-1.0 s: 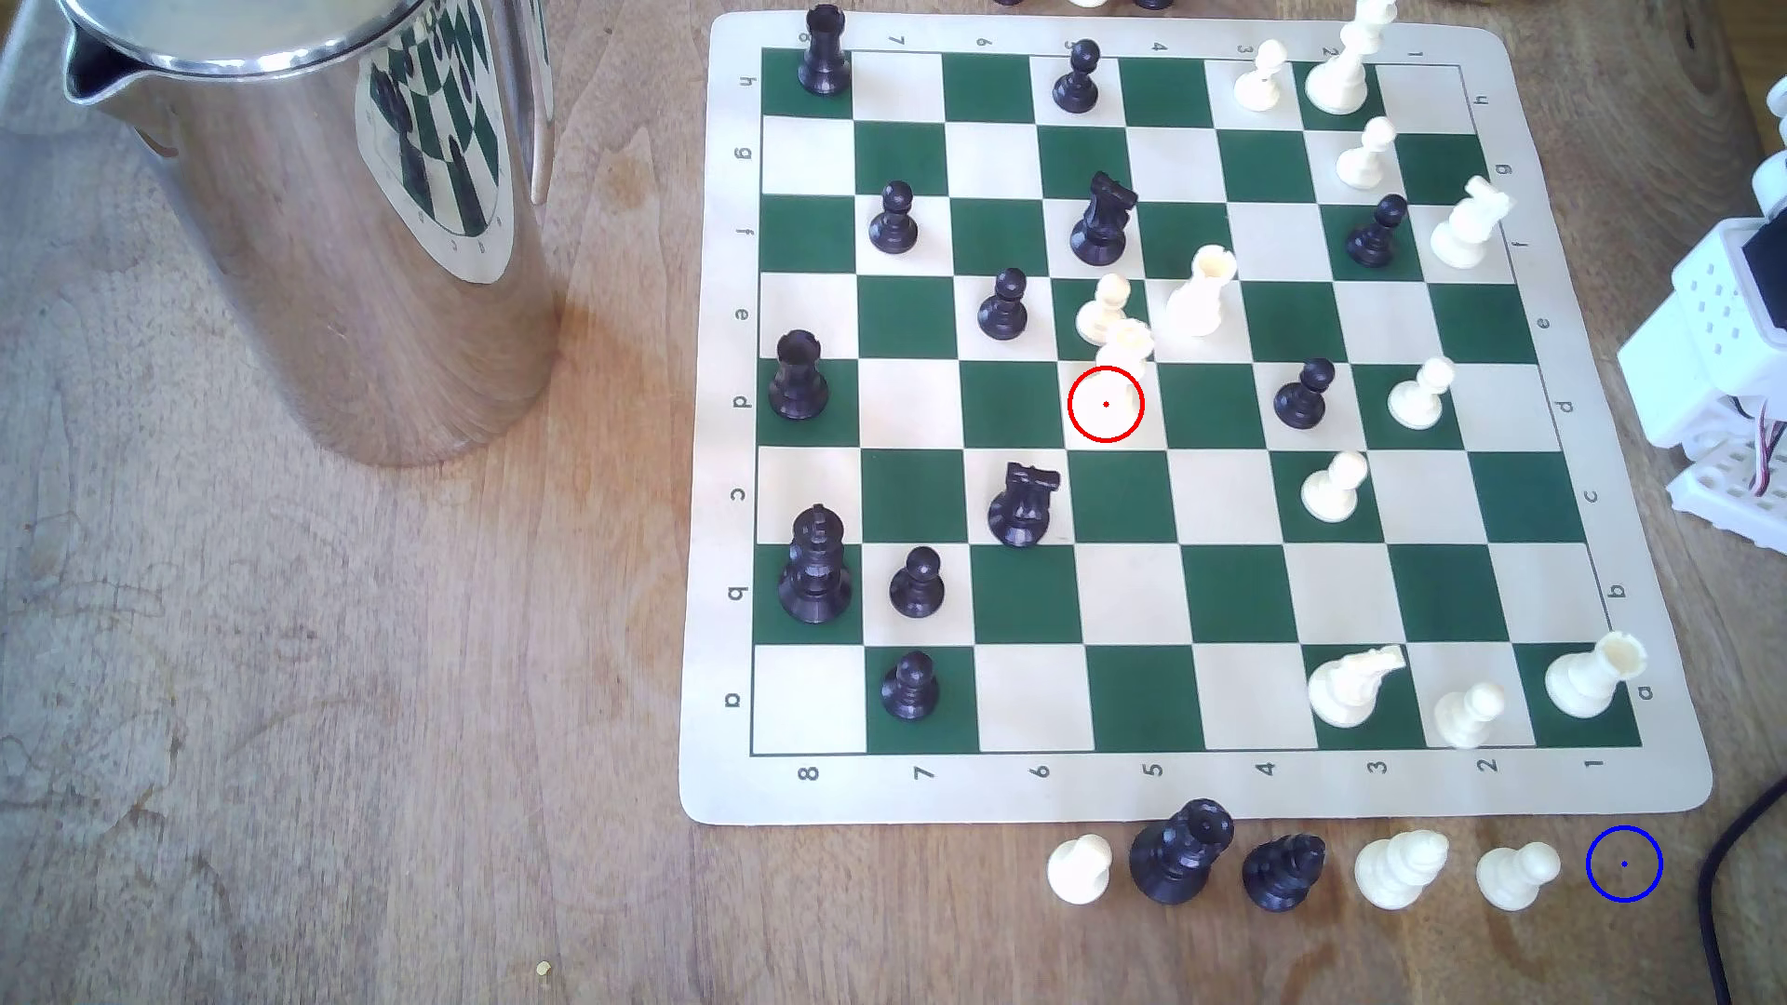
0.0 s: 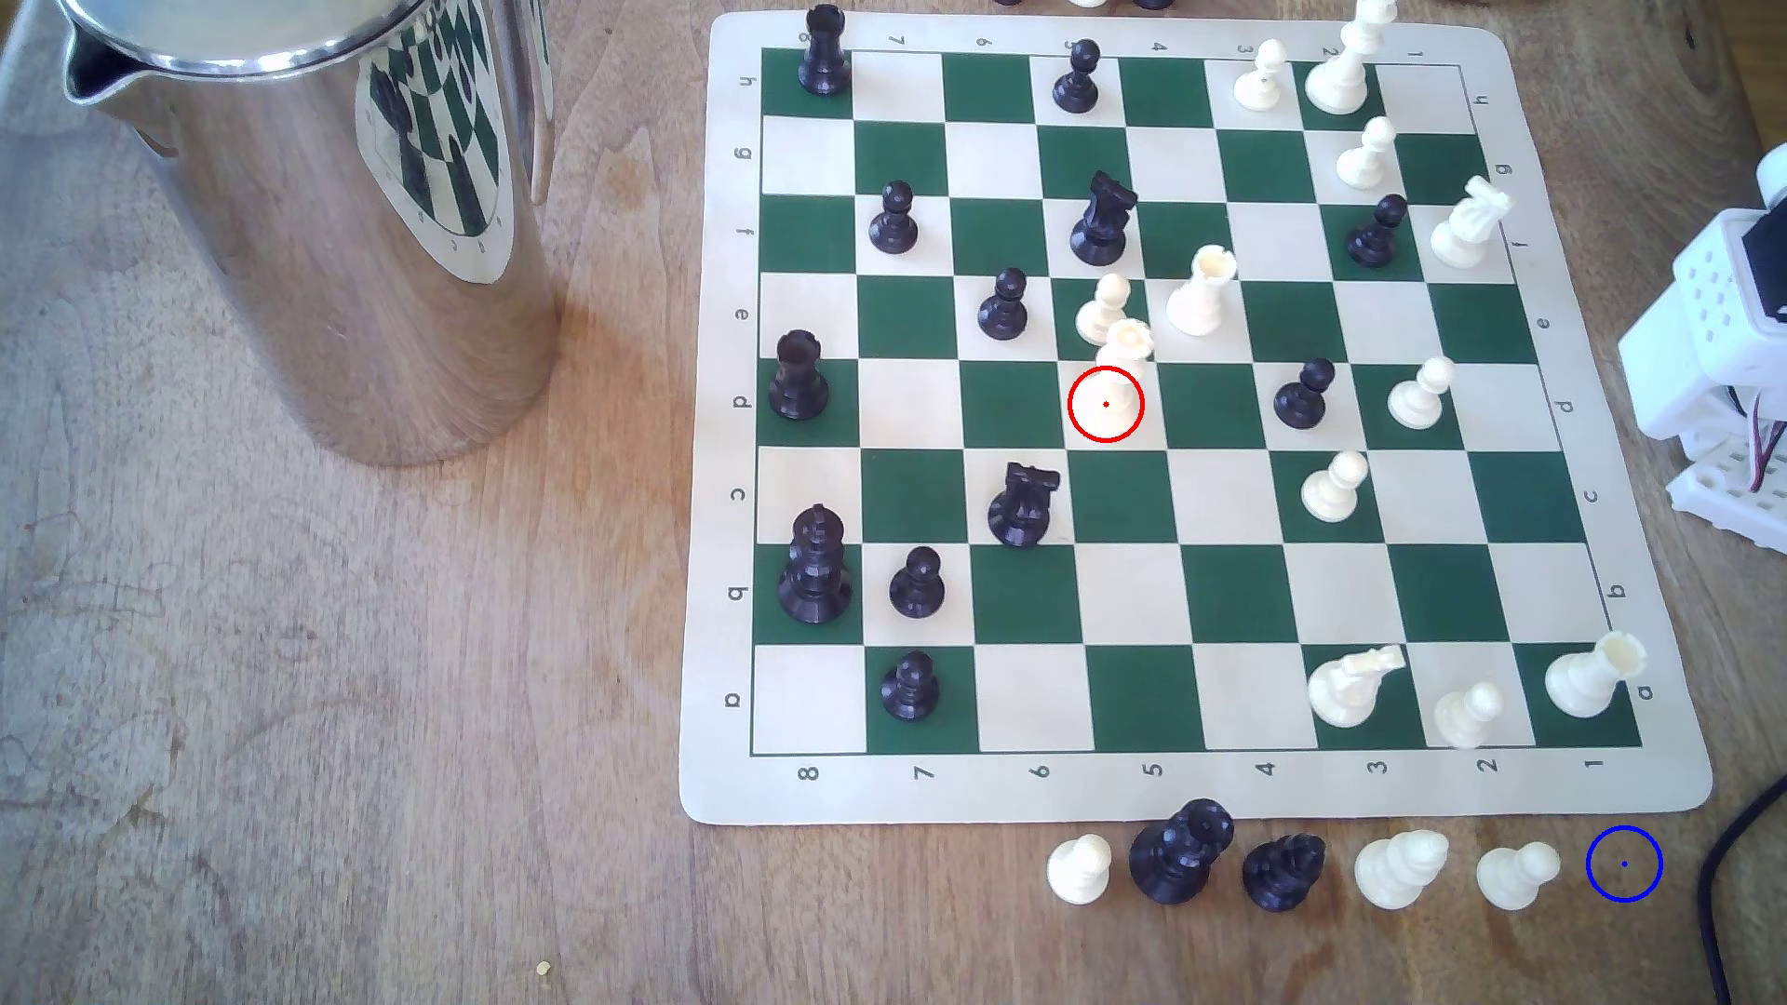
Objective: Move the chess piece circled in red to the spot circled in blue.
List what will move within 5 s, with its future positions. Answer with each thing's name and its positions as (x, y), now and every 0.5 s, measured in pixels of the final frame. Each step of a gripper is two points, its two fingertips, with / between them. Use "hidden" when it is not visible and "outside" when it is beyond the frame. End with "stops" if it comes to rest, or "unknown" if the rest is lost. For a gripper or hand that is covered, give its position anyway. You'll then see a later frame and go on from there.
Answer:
gripper: outside outside (1342, 117)/(1348, 147) (1250, 182)/(1256, 241) (1173, 253)/(1172, 304) (1154, 302)/(1152, 354) (1120, 325)/(1116, 375) (1111, 338)/(1108, 380) (1106, 334)/(1106, 335) (1097, 332)/(1095, 368) (1114, 322)/(1112, 355)

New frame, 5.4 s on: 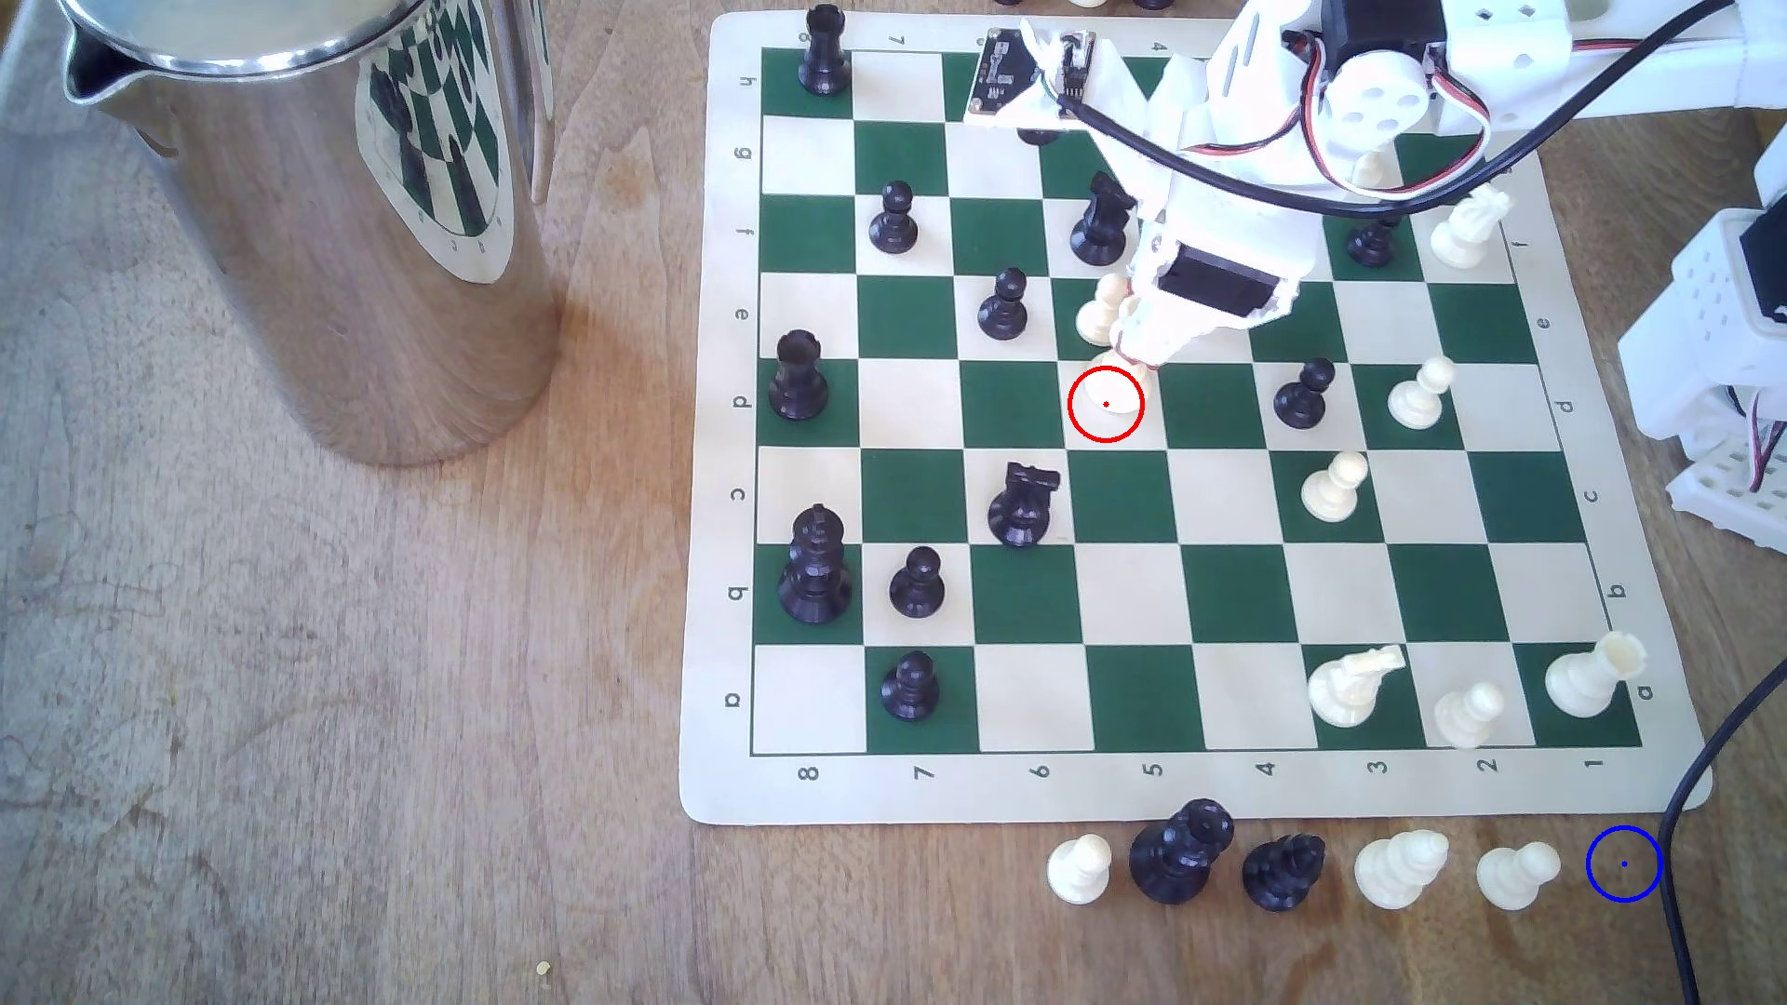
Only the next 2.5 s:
white chess queen: (1117, 369) (1312, 438) (1508, 508) (1650, 636) (1645, 773) (1631, 813)
gripper: (1123, 330)/(1123, 346) (1156, 295)/(1157, 313) (1512, 441)/(1525, 462) (1667, 599)/(1687, 617) (1667, 752)/(1689, 769) (1637, 800)/(1658, 816)

